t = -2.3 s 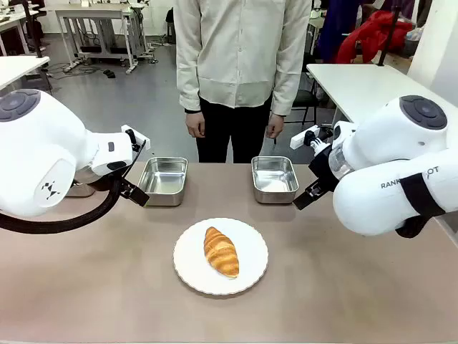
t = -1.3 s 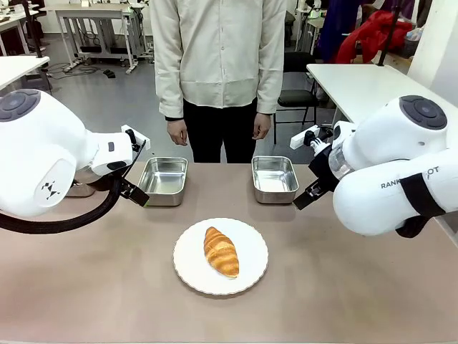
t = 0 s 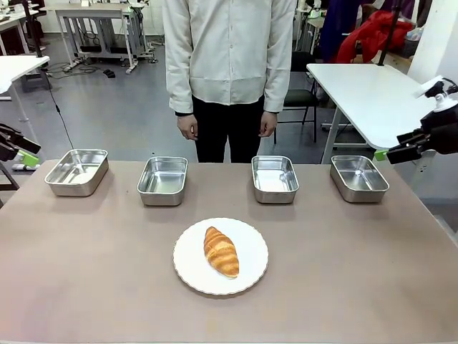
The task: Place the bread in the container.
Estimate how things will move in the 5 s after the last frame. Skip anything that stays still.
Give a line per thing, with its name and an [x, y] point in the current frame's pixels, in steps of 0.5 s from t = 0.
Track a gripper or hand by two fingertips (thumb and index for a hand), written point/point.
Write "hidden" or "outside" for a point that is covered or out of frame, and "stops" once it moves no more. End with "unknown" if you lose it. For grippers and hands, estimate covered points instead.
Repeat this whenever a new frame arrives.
robot's left gripper: [40, 166]/[43, 152] [37, 160]/[40, 146] [5, 141]/[11, 125] [1, 144]/[6, 127] outside/[5, 129] outside/[5, 130] outside/[3, 127] stops
robot's right gripper: [397, 141]/[376, 155] [400, 141]/[380, 155] [437, 141]/[419, 156] [449, 145]/[433, 160] [455, 138]/[439, 153] outside/[447, 142] stops

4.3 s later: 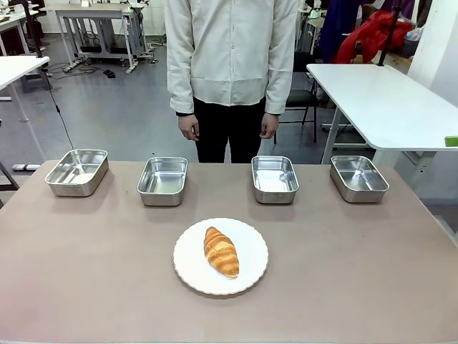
hand on the left: [198, 136]/[195, 140] [198, 135]/[195, 139] [197, 135]/[194, 139] [196, 134]/[193, 138] [205, 135]/[203, 139] [215, 136]/[212, 139] [213, 134]/[210, 138] [203, 136]/[200, 139] [196, 138]/[194, 142] [193, 139]/[190, 143] [189, 140]/[187, 143]
hand on the right: [262, 134]/[264, 138] [264, 137]/[267, 142] [265, 139]/[270, 145] [267, 142]/[273, 149] [269, 141]/[274, 152] [271, 141]/[275, 154] [270, 141]/[274, 156] [267, 143]/[274, 156] stops
robot's right gripper: outside/[448, 139] outside/[447, 139] outside/[447, 139] outside/[447, 139] outside/[447, 139] outside/[447, 139] outside/[447, 139] outside/[446, 138] [386, 107]/[367, 121] [309, 130]/[285, 145] [305, 144]/[280, 158]

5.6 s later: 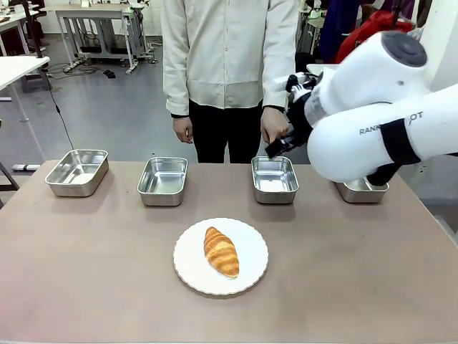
golden croissant: [222, 252] [222, 252] [222, 252] [222, 252] [222, 252] [222, 252] [223, 253] [225, 254] [225, 253] [227, 251] [228, 244]
robot's right gripper: [293, 145]/[265, 156] [250, 166]/[218, 175] [235, 202]/[202, 213] [232, 226]/[198, 236] [232, 227]/[199, 236] [236, 241]/[203, 252] [236, 249]/[203, 259] [232, 250]/[207, 257] [232, 249]/[206, 257] [232, 248]/[211, 254] [231, 248]/[211, 254]

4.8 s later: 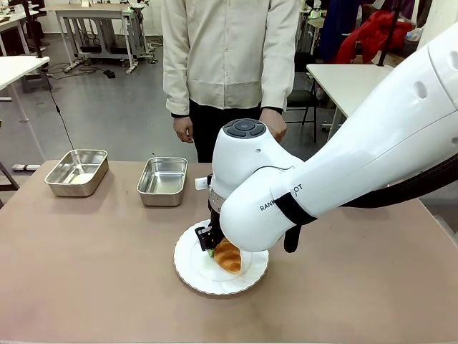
golden croissant: [228, 250] [228, 234] [250, 175] [277, 159] [281, 165] [277, 171] [271, 182] stops
hand on the right: [265, 141]/[273, 156] [265, 141]/[273, 156] outside [264, 139]/[273, 154] [264, 138]/[273, 153] [264, 139]/[273, 154] [264, 139]/[273, 154] [264, 138]/[271, 150] [264, 136]/[268, 143] [267, 132]/[270, 136] [266, 131]/[269, 135]
robot's right gripper: [231, 248]/[211, 254] [232, 234]/[212, 239] [255, 175]/[234, 177] [284, 158]/[265, 159] [285, 167]/[267, 168] [284, 166]/[264, 167] [287, 165]/[260, 166] [287, 165]/[259, 166] [287, 165]/[259, 166] [290, 157]/[261, 159] [318, 174]/[284, 179]

